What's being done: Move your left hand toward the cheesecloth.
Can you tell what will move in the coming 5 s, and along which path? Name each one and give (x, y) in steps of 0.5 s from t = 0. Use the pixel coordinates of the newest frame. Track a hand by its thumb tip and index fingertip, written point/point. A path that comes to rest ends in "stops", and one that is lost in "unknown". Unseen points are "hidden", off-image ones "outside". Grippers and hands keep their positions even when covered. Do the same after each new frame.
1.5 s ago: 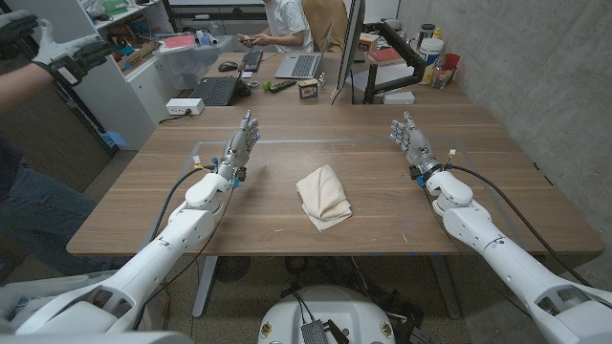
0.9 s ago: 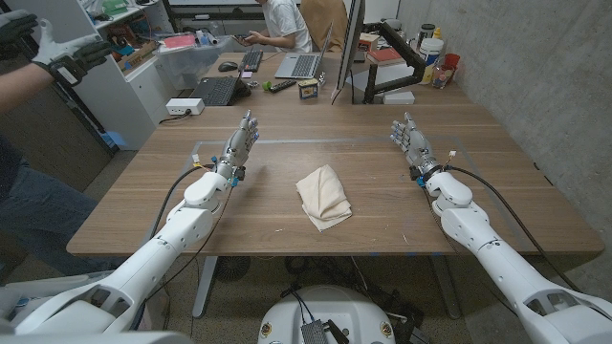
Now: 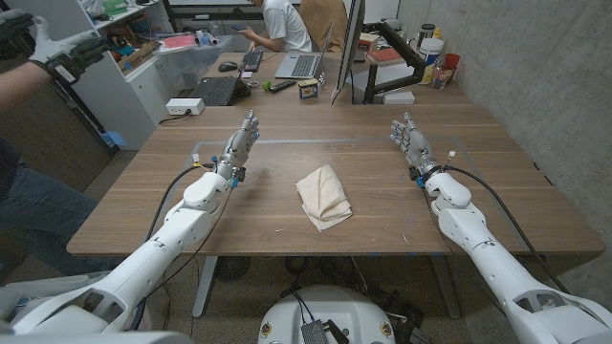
left robot hand: (252, 111)/(256, 119) (255, 112)/(258, 120) (258, 114)/(259, 121) (261, 114)/(261, 120) (265, 112)/(264, 118) (269, 111)/(266, 116) (272, 110)/(269, 114) (275, 109)/(271, 112) (280, 109)/(274, 110) (282, 109)/(277, 109) (288, 111)/(283, 110)
gloved human hand on the left: (0, 2)/(26, 11) (0, 2)/(25, 11) (0, 2)/(23, 10) (0, 2)/(22, 9) (0, 2)/(20, 7) (0, 2)/(19, 6) (0, 1)/(17, 5) stops

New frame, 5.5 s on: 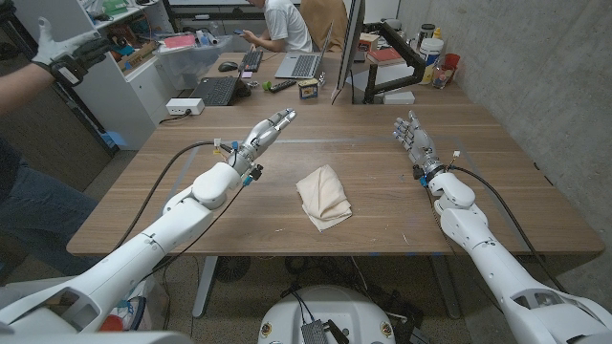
left robot hand: (295, 113)/(290, 109) (301, 114)/(295, 109) (306, 116)/(301, 109) (311, 119)/(305, 108) (317, 122)/(311, 108) (325, 128)/(318, 111) (331, 137)/(326, 117) (336, 144)/(332, 123) (341, 149)/(336, 127) (343, 154)/(338, 132) (344, 158)/(341, 137)
gloved human hand on the left: (0, 1)/(11, 2) (0, 1)/(8, 2) (0, 1)/(7, 2) outside outside outside outside outside outside outside (0, 44)/(18, 32)

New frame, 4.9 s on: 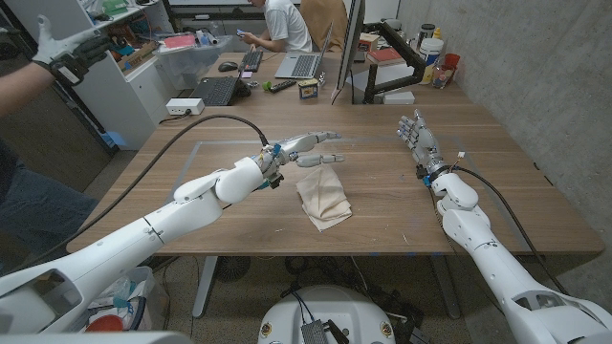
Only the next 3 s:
left robot hand: (344, 158)/(341, 137) (344, 163)/(341, 141) (344, 168)/(342, 146) (345, 173)/(343, 152) (345, 179)/(344, 157) (346, 182)/(344, 160) (346, 184)/(344, 162)
gloved human hand on the left: (0, 44)/(17, 32) (0, 48)/(23, 36) (0, 53)/(23, 43) (0, 56)/(24, 48) (0, 58)/(25, 50) stops

